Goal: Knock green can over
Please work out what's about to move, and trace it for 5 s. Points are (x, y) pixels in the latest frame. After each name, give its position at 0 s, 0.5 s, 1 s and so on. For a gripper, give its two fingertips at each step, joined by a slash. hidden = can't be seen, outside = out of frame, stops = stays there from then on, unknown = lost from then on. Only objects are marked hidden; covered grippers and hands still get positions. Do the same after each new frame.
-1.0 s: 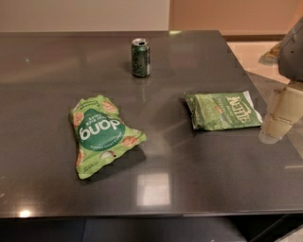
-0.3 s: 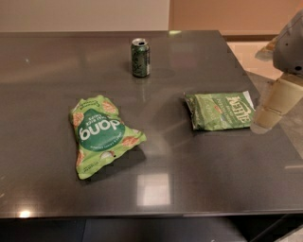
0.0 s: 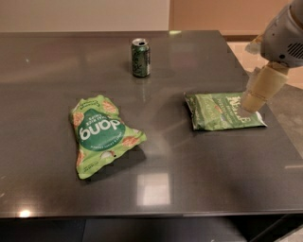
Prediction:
robot gripper: (243, 114)/(247, 49) (221, 95)/(229, 40) (197, 81)/(211, 35) (179, 78)/(194, 38) (165, 74)/(179, 39) (152, 73)/(164, 41) (141, 72)/(154, 41) (134, 68)/(146, 41) (129, 64)/(141, 40) (134, 58)/(139, 48) (137, 57)/(142, 48)

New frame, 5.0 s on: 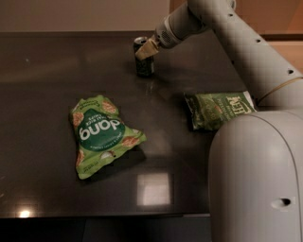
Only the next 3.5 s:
green soda can: (144, 57) (151, 55) (160, 56) (166, 62) (169, 65) stops
robot gripper: (137, 57)/(142, 48) (144, 56)/(148, 47) (153, 57)/(157, 48) (159, 63)/(163, 53) (162, 66)/(166, 56) (163, 67)/(167, 56) (162, 74)/(169, 55) (159, 77)/(168, 54)

